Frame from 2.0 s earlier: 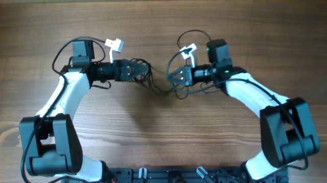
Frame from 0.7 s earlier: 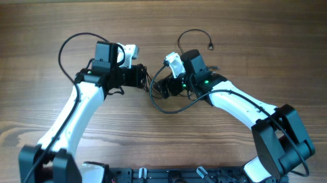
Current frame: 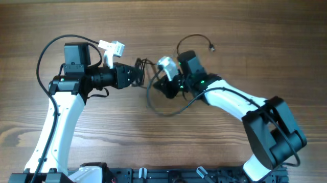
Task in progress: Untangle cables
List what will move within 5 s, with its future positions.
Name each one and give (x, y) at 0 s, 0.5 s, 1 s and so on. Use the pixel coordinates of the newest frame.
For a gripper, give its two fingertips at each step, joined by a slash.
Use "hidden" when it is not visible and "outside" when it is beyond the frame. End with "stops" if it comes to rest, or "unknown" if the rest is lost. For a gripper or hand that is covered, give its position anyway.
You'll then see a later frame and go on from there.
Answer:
thin black cable with small plugs: (181, 67) (186, 70) (192, 74) (198, 78) (205, 82) (211, 87) (214, 95) (222, 96) (221, 95) (205, 86) (206, 71)
thin black USB cable: (161, 77) (166, 75) (171, 74) (167, 76) (163, 78) (160, 82) (156, 88) (149, 88) (143, 84) (147, 66) (165, 56)
thicker black cable: (146, 74) (155, 72) (163, 70) (161, 80) (158, 90) (156, 97) (156, 97) (156, 97) (156, 97) (162, 87) (163, 80)
robot's left gripper: (140, 71)/(142, 72) (134, 69)/(150, 66) (150, 73)/(158, 69) (146, 71)/(146, 71) (122, 56)/(123, 56) (113, 70)/(130, 61) (113, 73)/(130, 63) (111, 77)/(127, 63) (110, 78)/(125, 61) (122, 77)/(134, 59) (151, 88)/(151, 88)
robot's right gripper: (154, 85)/(154, 85) (171, 76)/(172, 76) (171, 70)/(171, 70) (219, 48)/(219, 48) (204, 59)/(224, 62) (212, 77)/(234, 88) (200, 80)/(212, 103) (184, 65)/(203, 61) (171, 93)/(171, 92) (162, 34)/(162, 34) (195, 9)/(196, 9)

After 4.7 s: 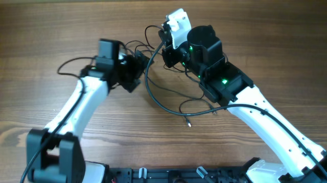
thin black cable with small plugs: (197, 81) (212, 64) (216, 69) (231, 73) (225, 80) (220, 81) (205, 84) (218, 66) (233, 64) (217, 74) (214, 76)
thin black USB cable: (151, 56) (174, 56) (182, 69) (161, 79) (152, 79) (166, 89) (165, 89) (154, 81) (151, 80) stops
thicker black cable: (166, 81) (161, 79) (169, 76) (159, 76) (156, 76) (158, 74) (158, 74) (155, 75) (152, 76) stops
robot's left gripper: (140, 80)/(152, 61) (139, 92)/(142, 89) (188, 83)/(193, 63) (134, 79)/(134, 79) (116, 88)/(116, 88) (131, 85)/(131, 85) (132, 80)/(132, 80) (122, 86)/(122, 86) (92, 95)/(92, 95) (104, 87)/(105, 86) (104, 86)/(105, 85)
robot's right gripper: (160, 32)/(160, 32) outside (230, 21)/(230, 21) (268, 38)/(268, 38) (245, 57)/(250, 60) (226, 69)/(246, 81) (193, 91)/(206, 105) (207, 61)/(207, 61) (276, 55)/(276, 55) (238, 26)/(258, 28) (231, 52)/(242, 54)

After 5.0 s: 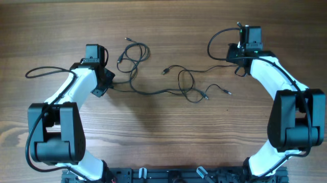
thin black cable with small plugs: (214, 76) (214, 76) (245, 72) (231, 74) (214, 81) (216, 85) (222, 87) (276, 75) (319, 89) (317, 91) (317, 91)
robot's left gripper: (104, 86)/(105, 85) (106, 86)/(107, 85) (106, 86)/(107, 85) (107, 85)/(107, 85) (106, 86)/(107, 85) (106, 86)/(107, 85) (106, 86)/(107, 85) (106, 87)/(108, 85) (111, 86)/(112, 83) (122, 93)/(136, 75) (125, 94)/(139, 76)
robot's right gripper: (231, 52)/(242, 54) (228, 50)/(253, 51) (285, 41)/(285, 41) (247, 65)/(247, 65) (195, 79)/(219, 81) (208, 86)/(233, 83) (218, 83)/(218, 83) (265, 45)/(265, 45) outside outside (212, 40)/(234, 48)

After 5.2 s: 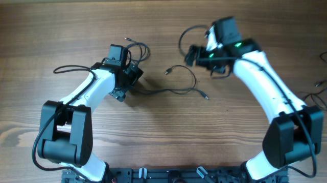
thin black USB cable: (152, 81) (147, 83) (147, 83) (167, 63) (176, 57) (201, 65) (213, 72) (217, 75) (226, 82) (230, 89) (226, 91)
thicker black cable: (151, 76) (151, 76) (151, 76) (157, 76) (161, 75) (141, 73) (125, 74) (123, 76) (124, 76) stops
robot's left gripper: (125, 94)/(139, 76) (93, 75)/(108, 55) (82, 79)/(97, 58) (113, 82)/(129, 63) (128, 76)/(145, 72) (134, 81)/(134, 81) (100, 70)/(100, 70) (116, 69)/(116, 69) (116, 68)/(117, 68) stops
robot's right gripper: (186, 59)/(208, 65) (139, 86)/(153, 69) (127, 109)/(130, 102) (187, 27)/(187, 27) (191, 31)/(191, 31) (204, 32)/(204, 32) (259, 42)/(259, 42) (240, 25)/(240, 25) (211, 38)/(233, 42) (198, 61)/(210, 58) (222, 71)/(222, 71)

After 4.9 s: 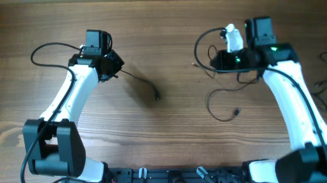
thin black USB cable: (226, 89) (227, 102) (235, 90) (241, 48) (245, 23) hidden (313, 35) (310, 35) (307, 35) stops
thicker black cable: (125, 75) (125, 75) (125, 75) (125, 76) (124, 77) (123, 79) (120, 78) (115, 76) (109, 74) (114, 74) (159, 83)
robot's left gripper: (116, 67)/(118, 65) (116, 67)/(118, 66) (115, 68)/(118, 65) (115, 70)/(118, 68) (107, 81)/(126, 65) (108, 82)/(126, 66) (108, 82)/(126, 66) (61, 74)/(79, 54) (36, 68)/(52, 48) (80, 71)/(86, 70) (160, 76)/(160, 76)
robot's right gripper: (212, 63)/(212, 63) (216, 93)/(225, 93) (198, 98)/(214, 100) (202, 85)/(202, 85) outside (296, 29)/(297, 29) (247, 15)/(271, 24) (158, 54)/(177, 47) (140, 65)/(159, 55) (142, 64)/(162, 56) (176, 47)/(197, 53)

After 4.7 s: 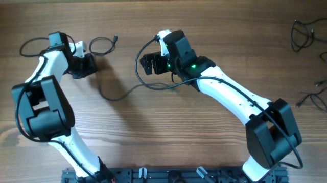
thicker black cable: (118, 74) (186, 89) (179, 91) (171, 93) (164, 91) (159, 91) (156, 97) (155, 90) (207, 55) (244, 36) (245, 36)
robot's left gripper: (99, 69)/(99, 69) (181, 92)/(181, 92) (133, 69)/(150, 69) (116, 65)/(134, 60) (113, 65)/(133, 60) (86, 64)/(104, 53) (68, 74)/(84, 58) stops
robot's right gripper: (141, 60)/(163, 55) (197, 47)/(216, 57) (190, 55)/(209, 65) (217, 72)/(226, 84) (191, 57)/(191, 57) (139, 76)/(139, 76) (138, 87)/(157, 76) (145, 100)/(144, 83) (172, 51)/(172, 51) (246, 22)/(246, 22) (259, 27)/(292, 27)

